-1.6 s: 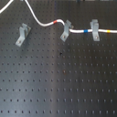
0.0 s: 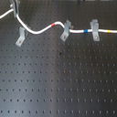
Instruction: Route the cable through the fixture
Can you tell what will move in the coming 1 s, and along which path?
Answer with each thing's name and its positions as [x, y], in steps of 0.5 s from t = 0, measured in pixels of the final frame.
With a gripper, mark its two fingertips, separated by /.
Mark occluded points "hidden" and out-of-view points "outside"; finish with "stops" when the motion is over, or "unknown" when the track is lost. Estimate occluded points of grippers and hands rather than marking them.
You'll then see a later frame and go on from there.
robot gripper: [15, 17]/[18, 15] [16, 18]/[19, 16] [17, 19]/[20, 17]

